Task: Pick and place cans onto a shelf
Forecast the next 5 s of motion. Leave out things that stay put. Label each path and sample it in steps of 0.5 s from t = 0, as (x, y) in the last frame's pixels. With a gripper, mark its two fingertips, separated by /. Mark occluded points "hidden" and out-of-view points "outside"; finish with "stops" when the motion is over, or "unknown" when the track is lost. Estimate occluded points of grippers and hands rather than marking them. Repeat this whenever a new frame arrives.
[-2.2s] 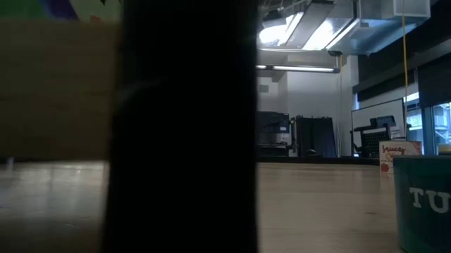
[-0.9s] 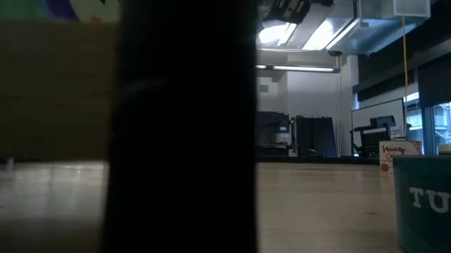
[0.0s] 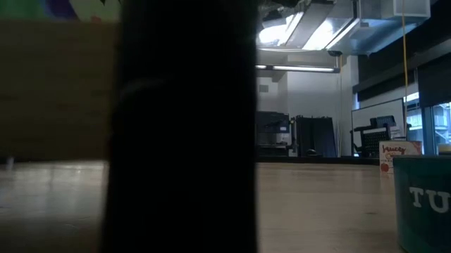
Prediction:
teal tuna can: (435, 205) (435, 205) (435, 205) (435, 205) (435, 205) (435, 205) (435, 205) (433, 203) (430, 200) (426, 183) (398, 120)
black robot gripper: outside outside outside (338, 46)/(362, 20) (381, 108)/(414, 85) (404, 150)/(441, 129) (409, 167)/(447, 154) (408, 172)/(445, 165) (406, 172)/(441, 169) (405, 163)/(433, 162) (387, 112)/(398, 110)

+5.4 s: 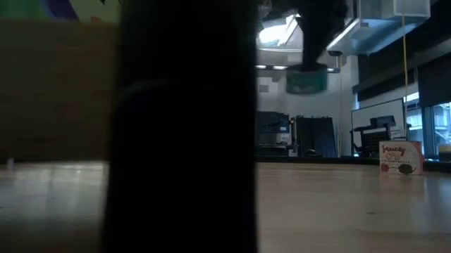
teal tuna can: (307, 80) (268, 51) hidden hidden hidden hidden hidden hidden hidden hidden hidden
black robot gripper: (307, 74)/(312, 74) (269, 46)/(274, 45) outside outside outside outside outside outside outside outside outside

